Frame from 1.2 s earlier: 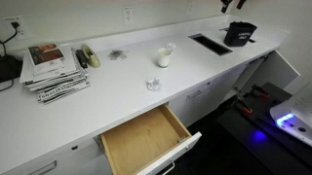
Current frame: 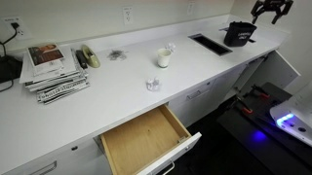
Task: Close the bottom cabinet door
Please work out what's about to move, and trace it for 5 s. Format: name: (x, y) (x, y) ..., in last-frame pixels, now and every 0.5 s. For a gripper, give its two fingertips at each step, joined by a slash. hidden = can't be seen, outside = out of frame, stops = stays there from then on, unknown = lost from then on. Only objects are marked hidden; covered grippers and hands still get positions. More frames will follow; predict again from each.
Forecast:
gripper: (271, 24)/(254, 24) (297, 42)/(277, 39) (308, 45)/(289, 40) (309, 43)/(291, 38) outside/(305, 41) outside/(310, 47) (308, 59)/(306, 57) (303, 63)/(303, 63) (298, 67)/(298, 67) (291, 69)/(291, 69) (290, 68)/(290, 68)

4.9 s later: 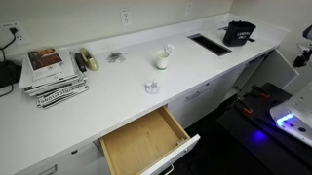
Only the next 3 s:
white cabinet door: (268, 80) (262, 81) (255, 80) (247, 79) (245, 78) stops
gripper: (291, 69)/(291, 69) (282, 66)/(282, 66) (270, 63)/(270, 63) (260, 62)/(260, 62) (266, 60)/(266, 60) (288, 51)/(288, 51) (310, 43)/(310, 43)

